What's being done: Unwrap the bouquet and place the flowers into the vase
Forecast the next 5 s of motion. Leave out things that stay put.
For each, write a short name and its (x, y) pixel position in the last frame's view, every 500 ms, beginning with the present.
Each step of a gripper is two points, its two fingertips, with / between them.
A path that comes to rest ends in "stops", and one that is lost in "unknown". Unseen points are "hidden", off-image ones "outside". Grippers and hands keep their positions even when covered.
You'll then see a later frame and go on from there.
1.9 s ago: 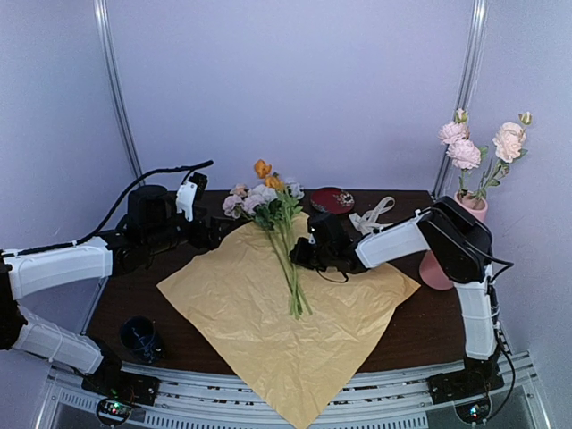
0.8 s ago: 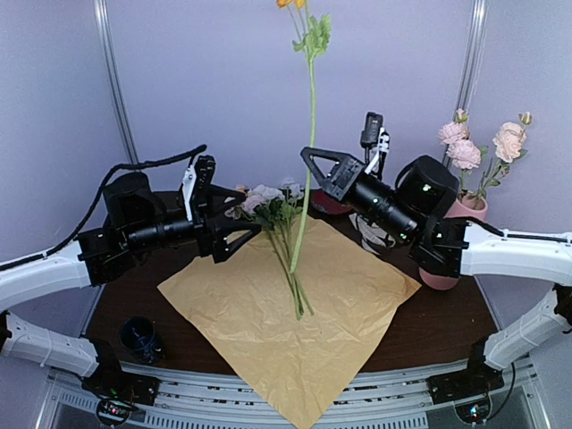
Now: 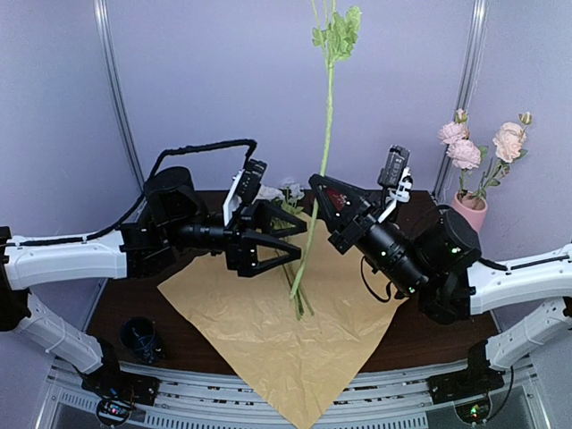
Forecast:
orange poppy stem: (325, 125) (321, 124) (317, 124) (316, 126) (317, 131) (319, 134) (324, 135) (340, 129) (442, 102) (484, 95) (496, 96)
robot's left gripper: (305, 227)/(299, 253) (311, 244)/(307, 258) (309, 254)/(309, 255) (295, 237)/(296, 238) (287, 267)/(288, 268) (286, 270)/(287, 271) (286, 271)/(287, 272) (266, 245)/(285, 275) (221, 182)/(255, 214) (223, 205)/(254, 236) (221, 203)/(253, 233)
robot's right gripper: (314, 178)/(315, 178) (308, 183)/(309, 182) (309, 182)/(310, 182) (326, 167)/(345, 164) (318, 151)/(342, 152) (316, 146)/(332, 149) (313, 151)/(317, 152) (324, 150)/(326, 150) (450, 67)/(452, 68) (495, 83)/(498, 84) (500, 76)/(503, 77)

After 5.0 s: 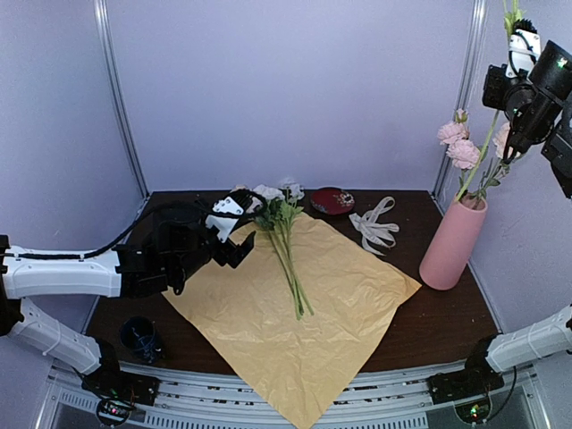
orange poppy stem: (497, 97) (513, 100) (507, 111) (496, 125) (485, 140) (479, 153) (478, 160) stops
robot's left gripper: (221, 203)/(253, 233) (221, 206)/(253, 235) (224, 209)/(255, 238) (226, 212)/(256, 241) (226, 214)/(256, 244) (228, 214)/(258, 243) (228, 214)/(258, 243) (228, 214)/(258, 243) (229, 213)/(260, 242) (231, 216)/(261, 245) (232, 218)/(262, 247)
robot's right gripper: (504, 75)/(507, 76) (519, 80)/(522, 81) (506, 102)/(509, 103) (486, 145)/(488, 145) (479, 173)/(482, 173) (474, 184)/(477, 185) (464, 185)/(481, 191) (462, 171)/(492, 181) (443, 172)/(473, 176) (428, 167)/(452, 169) (369, 178)/(395, 174)

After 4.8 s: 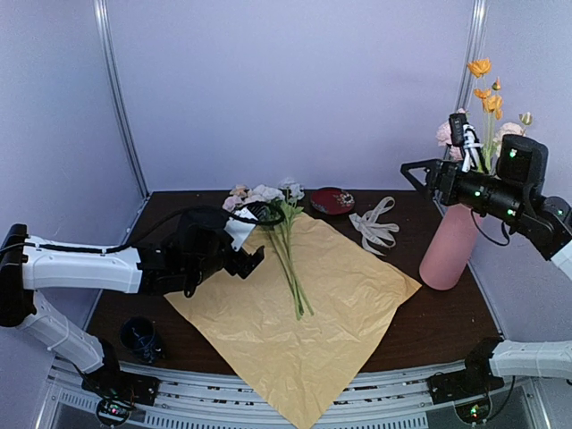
peach flower stem: (273, 239) (273, 239) (273, 239) (273, 239) (273, 239) (274, 238) (275, 237) (282, 224) (287, 213) (278, 224) (269, 228)
pink rose stem with dark leaves: (265, 232) (265, 232) (265, 232) (265, 232) (265, 232) (265, 232) (265, 232) (266, 222) (276, 205) (275, 211) (269, 217)
robot's left gripper: (232, 218)/(262, 247) (207, 197)/(239, 214) (183, 213)/(211, 217) (194, 216)/(218, 220) (197, 217)/(220, 221) (198, 219)/(221, 223) (198, 219)/(221, 223) (196, 217)/(220, 220) (192, 211)/(216, 214) stops
robot's right gripper: (403, 168)/(426, 167) (329, 203)/(359, 200) (304, 268)/(322, 266) (297, 281)/(311, 279) (299, 288)/(309, 287) (299, 289)/(303, 289) (300, 284)/(302, 284) (301, 264)/(302, 264) (304, 252)/(305, 252) (299, 266)/(300, 266) (286, 269)/(287, 269)

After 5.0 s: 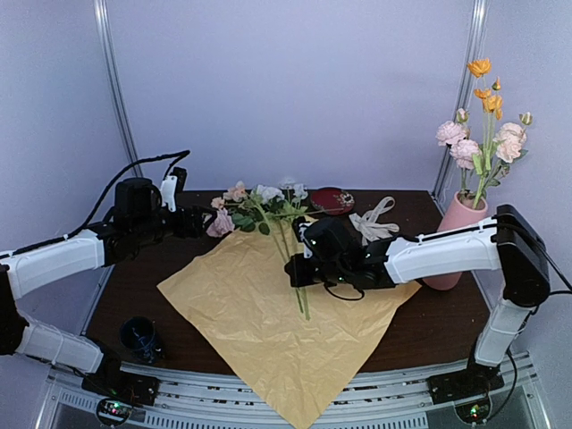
peach flower stem: (268, 228) (282, 168) (275, 178) (273, 198) (267, 198) (266, 195) (265, 191) (267, 188) (274, 189) (274, 197) (268, 199)
pink rose stem with dark leaves: (268, 217) (293, 151) (291, 161) (273, 190) (286, 181) (285, 181) (285, 181) (278, 183) (264, 188) (256, 201) (253, 205)
robot's left gripper: (192, 211)/(216, 215) (194, 206)/(217, 211) (217, 208)/(236, 214) (239, 218)/(255, 211) (248, 204)/(261, 193) (246, 189)/(256, 174) (252, 178)/(256, 170) (254, 176)/(254, 176) (246, 175)/(246, 174) (234, 187)/(234, 187) (236, 192)/(236, 192)
robot's right gripper: (287, 268)/(288, 268) (306, 228)/(307, 228) (297, 229)/(299, 229) (293, 251)/(294, 251) (292, 251)/(292, 251) (291, 249)/(292, 249) (289, 252)/(290, 252) (300, 249)/(300, 249) (312, 255)/(314, 255) (322, 245)/(323, 245) (322, 245)/(323, 245)

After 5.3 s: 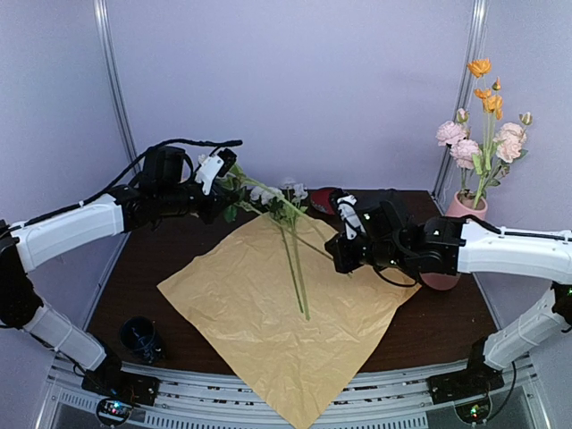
peach flower stem: (272, 201) (273, 241) (270, 249) (267, 255) (265, 257) (260, 256) (252, 254) (242, 259) stops
pink rose stem with dark leaves: (254, 209) (264, 239) (267, 246) (269, 251) (268, 253) (260, 253) (249, 252) (238, 262) stops
robot's left gripper: (238, 198)/(238, 199) (250, 209)/(258, 215) (234, 224)/(259, 232) (239, 246)/(262, 244) (221, 243)/(246, 243) (213, 249)/(237, 251) (212, 252)/(236, 254) (208, 249)/(233, 251) (205, 250)/(230, 253) stops
robot's right gripper: (328, 245)/(329, 245) (314, 283)/(315, 283) (300, 291)/(301, 291) (277, 294)/(289, 293) (301, 259)/(319, 258) (314, 287)/(327, 283) (312, 292)/(312, 291) (264, 294)/(276, 292) (287, 272)/(301, 270) (297, 284)/(307, 282) (302, 282)/(303, 282)

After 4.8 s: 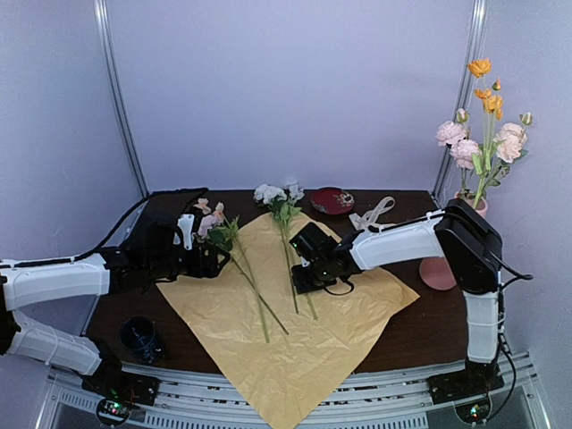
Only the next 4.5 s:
white poppy stem with light leaves: (294, 241) (305, 227) (312, 180) (318, 138) (308, 132) (305, 131) (302, 132) (308, 131) (319, 138) (321, 141)
robot's left gripper: (203, 254)/(229, 257) (202, 248)/(227, 250) (221, 208)/(244, 212) (280, 185)/(293, 197) (301, 199)/(307, 210) (309, 206)/(310, 210) (309, 206)/(309, 206) (296, 218)/(296, 219) (295, 240)/(295, 241) (294, 246)/(294, 247)
robot's right gripper: (301, 283)/(303, 283) (310, 263)/(311, 263) (310, 222)/(310, 222) (315, 232)/(316, 232) (311, 238)/(312, 238) (306, 243)/(307, 242) (296, 244)/(309, 237) (310, 200)/(337, 190) (311, 161)/(328, 159) (307, 165)/(316, 164)

